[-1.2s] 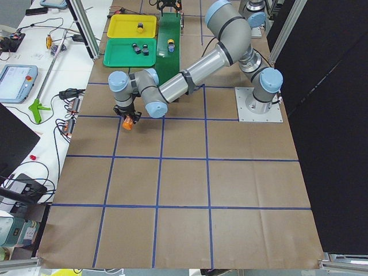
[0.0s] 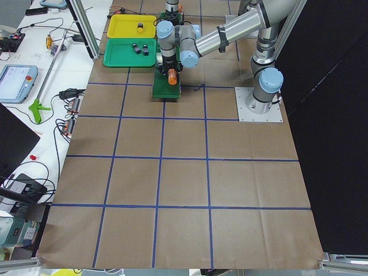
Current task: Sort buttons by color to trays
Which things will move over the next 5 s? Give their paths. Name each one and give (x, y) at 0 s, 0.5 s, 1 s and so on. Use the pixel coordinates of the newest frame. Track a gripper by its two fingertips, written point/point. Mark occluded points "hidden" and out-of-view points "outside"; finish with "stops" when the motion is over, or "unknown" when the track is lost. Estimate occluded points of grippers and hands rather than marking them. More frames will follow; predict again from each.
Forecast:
orange cylinder: (172, 76) (167, 71) (165, 65) (167, 59) (169, 54) (167, 49) (168, 43) (168, 39) (168, 34) (169, 29) (169, 25)
yellow push button: hidden hidden hidden hidden (146, 10) (133, 19) (133, 27) stops
robot's left gripper: (168, 78)/(176, 77) (161, 75)/(176, 73) (163, 66)/(177, 59) (176, 56)/(183, 45) (180, 51)/(182, 40) (181, 47)/(181, 36) stops
robot's right gripper: (177, 37)/(165, 36) (176, 33)/(165, 32) (173, 29)/(168, 28) (166, 17)/(161, 16) (146, 13)/(140, 12) (135, 24)/(130, 23) (136, 23)/(126, 21) (142, 9)/(129, 5) outside outside outside

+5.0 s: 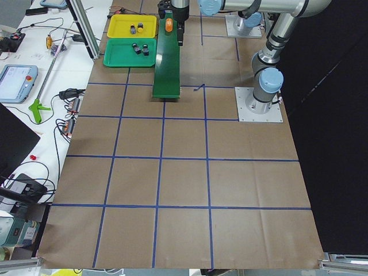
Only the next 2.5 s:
orange cylinder: (169, 25) (169, 20) (169, 16) (169, 13) hidden hidden

